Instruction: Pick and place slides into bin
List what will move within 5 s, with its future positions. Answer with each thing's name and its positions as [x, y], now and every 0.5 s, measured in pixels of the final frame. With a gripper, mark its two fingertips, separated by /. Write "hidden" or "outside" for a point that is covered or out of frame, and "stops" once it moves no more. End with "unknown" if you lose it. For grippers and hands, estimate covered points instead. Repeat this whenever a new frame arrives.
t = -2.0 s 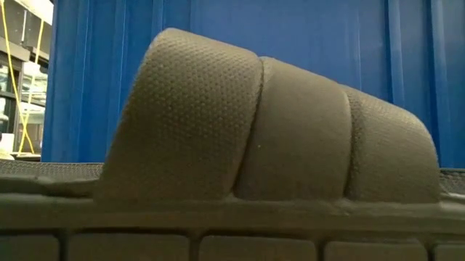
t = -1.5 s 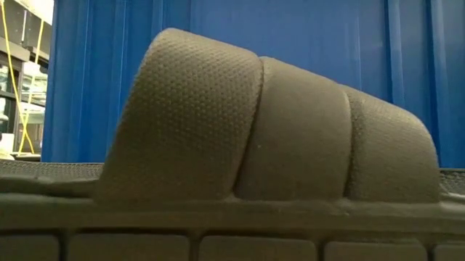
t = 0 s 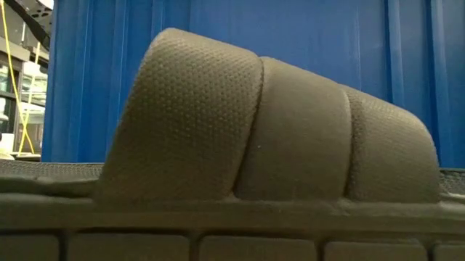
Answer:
dark slide sandal: hidden hidden hidden [58, 123] [31, 116] [23, 113] [23, 108] hidden hidden hidden hidden
black robot gripper: outside outside outside [73, 120]/[87, 110] [49, 110]/[64, 102] [48, 108]/[63, 99] [49, 103]/[64, 94] outside outside outside outside

